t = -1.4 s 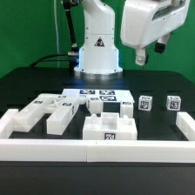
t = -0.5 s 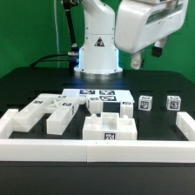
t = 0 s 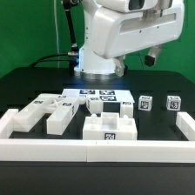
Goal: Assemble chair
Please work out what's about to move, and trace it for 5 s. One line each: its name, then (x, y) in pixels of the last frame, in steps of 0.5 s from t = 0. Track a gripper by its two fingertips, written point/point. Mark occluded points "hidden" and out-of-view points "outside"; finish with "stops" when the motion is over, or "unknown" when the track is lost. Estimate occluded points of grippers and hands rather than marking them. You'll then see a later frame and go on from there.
white chair seat: (110, 128) (110, 128) (110, 128) (110, 128) (110, 128) (110, 128) (110, 128) (109, 128) (109, 128) (123, 130) (140, 131)
gripper: (124, 73)/(148, 66) (117, 77)/(148, 74) (120, 94)/(155, 94) (123, 99)/(158, 100) (119, 116)/(154, 116) (116, 125)/(149, 124) (115, 130)/(148, 130) (125, 130)/(138, 130) (131, 130)/(133, 130) (138, 130)/(139, 130) (167, 134)/(168, 134)

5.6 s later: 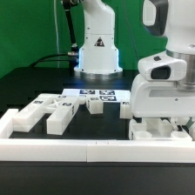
gripper: (181, 136)/(183, 136) (168, 136)/(182, 136) (152, 123)/(185, 124) (136, 109)/(170, 110) (134, 105)/(167, 106) (116, 100)/(146, 102) (108, 101)/(137, 102) (109, 101)/(138, 101) (108, 100)/(136, 101) (110, 104)/(138, 104) (112, 108)/(140, 108)

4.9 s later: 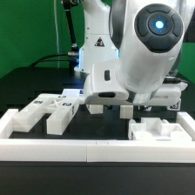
white chair leg: (126, 108) (126, 108) (128, 107) (130, 104) (132, 101) (135, 100) (142, 88) (150, 93) (164, 93) (176, 101) (180, 105)
gripper: (111, 107)/(139, 107) (113, 110)/(141, 110) (121, 110)/(133, 110) (122, 107)/(135, 107) (127, 99)/(140, 98) (128, 96)/(142, 96) (139, 84)/(154, 83) (142, 83)/(158, 83) (153, 80)/(169, 80) (168, 88)/(185, 87) (170, 87)/(187, 87)

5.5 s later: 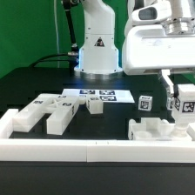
white chair leg: (185, 109) (184, 112) (183, 115) (182, 117) stops
gripper: (178, 95)/(193, 94) (177, 99)/(193, 98) (176, 105)/(192, 105) (177, 106)/(192, 106) (170, 107)/outside (168, 106)/outside (165, 96)/outside (162, 102)/outside (162, 105)/outside (164, 107)/outside (173, 106)/(189, 105)

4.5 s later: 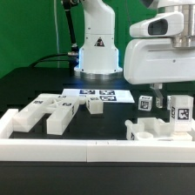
white chair seat: (158, 133) (158, 133) (159, 133) (163, 132) (164, 131) stops
white chair leg: (181, 117) (182, 117) (182, 117) (184, 117) (186, 117) stops
gripper: (164, 107)/outside (173, 106)/(189, 105) (175, 105)/(191, 106) (180, 105)/(193, 106) (181, 104)/outside (173, 104)/outside (173, 107)/outside (174, 109)/outside (177, 110)/outside (182, 109)/outside (182, 109)/outside

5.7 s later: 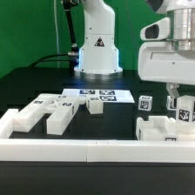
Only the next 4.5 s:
gripper: (182, 108)/outside (183, 107)/outside (178, 106)/outside (176, 104)/outside (173, 105)/outside (173, 107)/outside (178, 107)/outside (181, 106)/outside (182, 106)/outside (184, 105)/outside

